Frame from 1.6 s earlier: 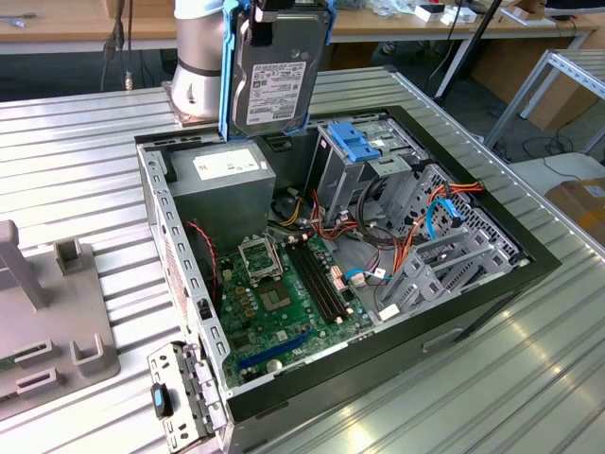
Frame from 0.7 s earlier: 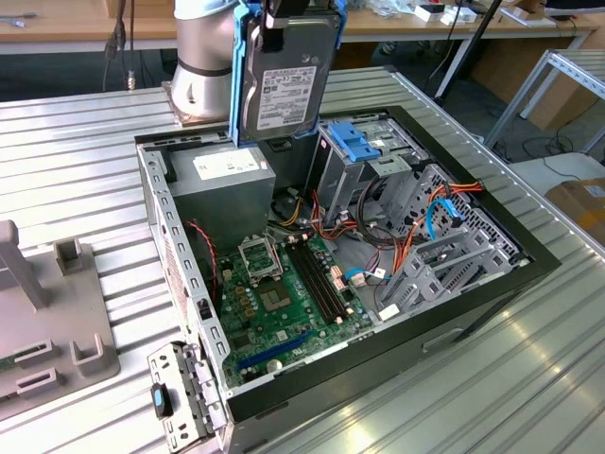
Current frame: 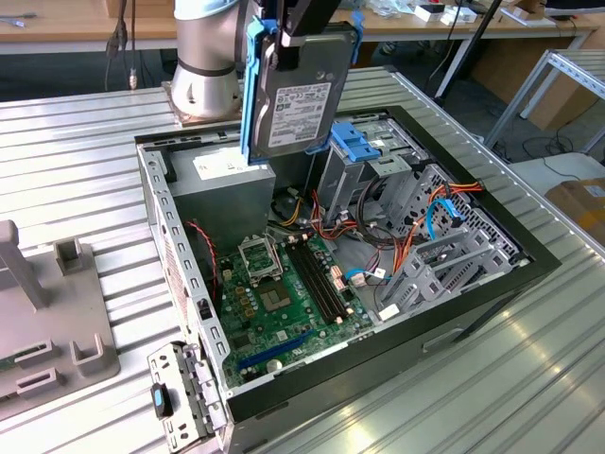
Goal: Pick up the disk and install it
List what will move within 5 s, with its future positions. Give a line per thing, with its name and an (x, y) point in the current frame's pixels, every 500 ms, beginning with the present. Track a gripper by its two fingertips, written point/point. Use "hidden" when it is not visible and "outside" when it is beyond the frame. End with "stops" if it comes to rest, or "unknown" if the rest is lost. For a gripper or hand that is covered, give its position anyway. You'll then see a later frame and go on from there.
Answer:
hard disk in blue caddy: (298, 89) (310, 103) (319, 113) (323, 116) (326, 118) (330, 123) (337, 134) (345, 144) (352, 155) (359, 166) (363, 168)
gripper: (275, 54)/(288, 70) (283, 63)/(296, 80) (296, 79)/(311, 97) (297, 79)/(311, 97) (298, 80)/(312, 98) (304, 87)/(318, 106) (310, 94)/(325, 113) (320, 106)/(336, 126) (327, 114)/(343, 135) (336, 126)/(353, 147) (339, 130)/(357, 152)

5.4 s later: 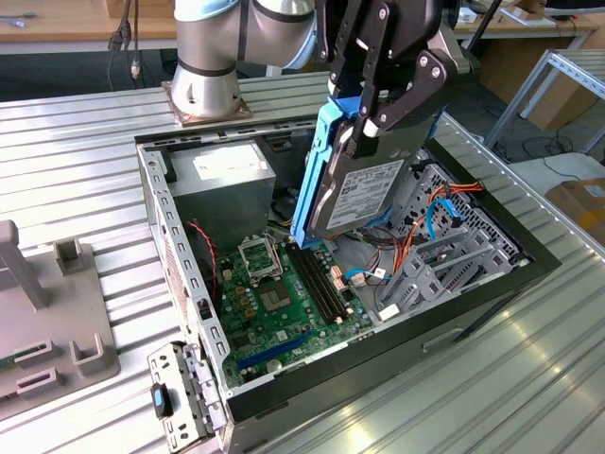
hard disk in blue caddy: (366, 169) (377, 167) (383, 165) (391, 163) (397, 162) (399, 161) (400, 161) (400, 161) (401, 161) (412, 158) (423, 155)
gripper: (342, 129)/(360, 151) (358, 126)/(376, 147) (363, 125)/(381, 146) (371, 124)/(389, 144) (378, 122)/(397, 143) (380, 122)/(399, 142) (381, 122)/(399, 142) (381, 122)/(399, 142) (383, 122)/(401, 142) (395, 119)/(414, 139) (413, 116)/(431, 135)

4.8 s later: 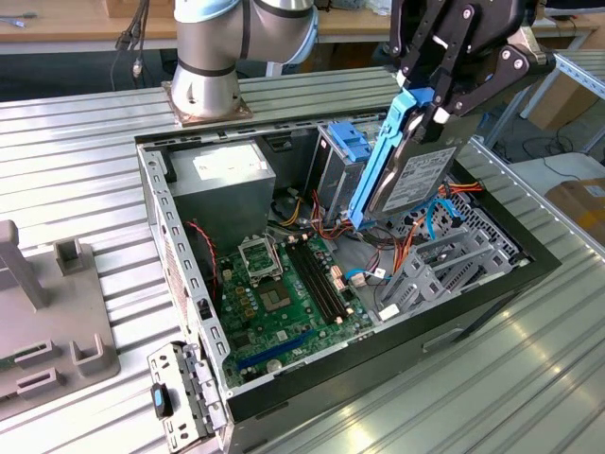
hard disk in blue caddy: (420, 155) (427, 154) (432, 153) (436, 152) (444, 154) (454, 166) (458, 172) (458, 174) (458, 176) (465, 177) (474, 177)
gripper: (407, 117)/(426, 136) (418, 115)/(437, 134) (420, 114)/(439, 133) (427, 113)/(446, 132) (435, 115)/(454, 133) (452, 130)/(472, 150) (456, 133)/(476, 153) (456, 137)/(476, 157) (456, 139)/(476, 158) (467, 137)/(488, 156) (479, 134)/(499, 153)

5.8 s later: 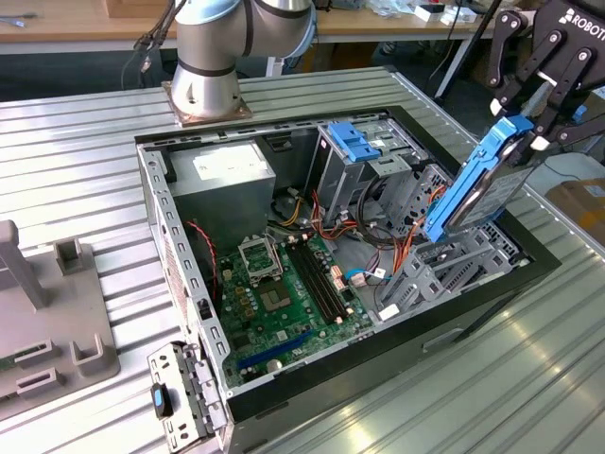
hard disk in blue caddy: (488, 177) (487, 186) (485, 194) (484, 199) (482, 201) (479, 202) (476, 203) (475, 204) (474, 206) (473, 207) (471, 211)
gripper: (494, 141)/(515, 160) (492, 150)/(513, 169) (494, 161)/(515, 180) (493, 163)/(513, 182) (491, 167)/(511, 186) (486, 168)/(506, 187) (484, 170)/(503, 188) (483, 170)/(502, 189) (484, 170)/(503, 189) (482, 173)/(501, 191) (479, 178)/(497, 196)

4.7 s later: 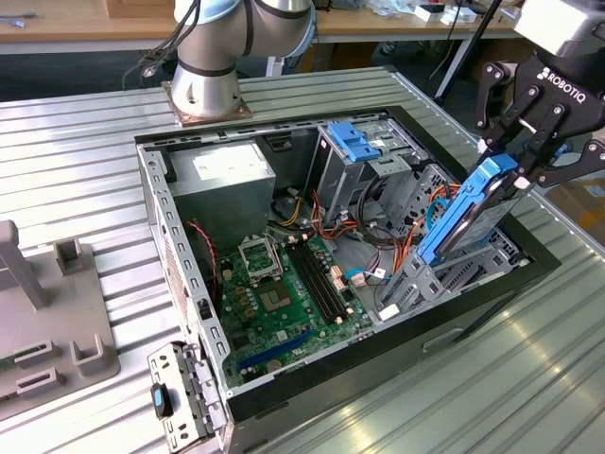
hard disk in blue caddy: (473, 208) (470, 213) (467, 217) (464, 221) (461, 227) (457, 233) (455, 236) (454, 239) (453, 242) (451, 245) (450, 248)
gripper: (482, 174)/(500, 193) (477, 180)/(496, 198) (474, 185)/(492, 203) (472, 191)/(490, 210) (468, 203)/(485, 222) (465, 208)/(482, 226) (463, 212)/(480, 231) (462, 216)/(478, 234) (460, 219)/(476, 237) (458, 223)/(474, 241) (456, 227)/(472, 245)

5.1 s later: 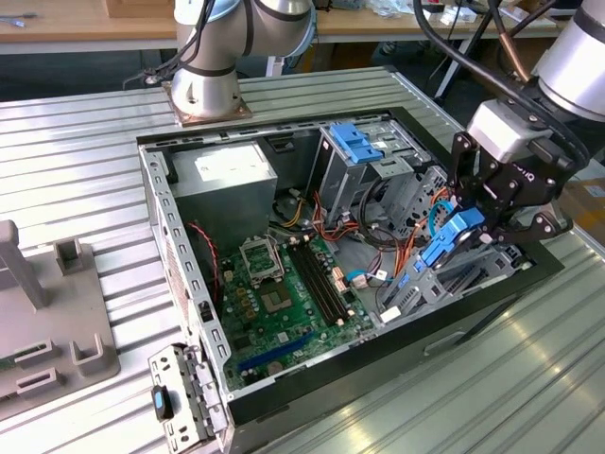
hard disk in blue caddy: (450, 249) (449, 249) (447, 251) (444, 257) (437, 269) (434, 273) stops
gripper: (456, 227)/(472, 245) (455, 226)/(471, 244) (452, 230)/(468, 248) (447, 237)/(462, 254) (440, 237)/(462, 263) (440, 237)/(462, 264) (440, 237)/(462, 264) (440, 237)/(462, 264) (439, 237)/(462, 263) (441, 234)/(463, 260) (441, 231)/(463, 258)

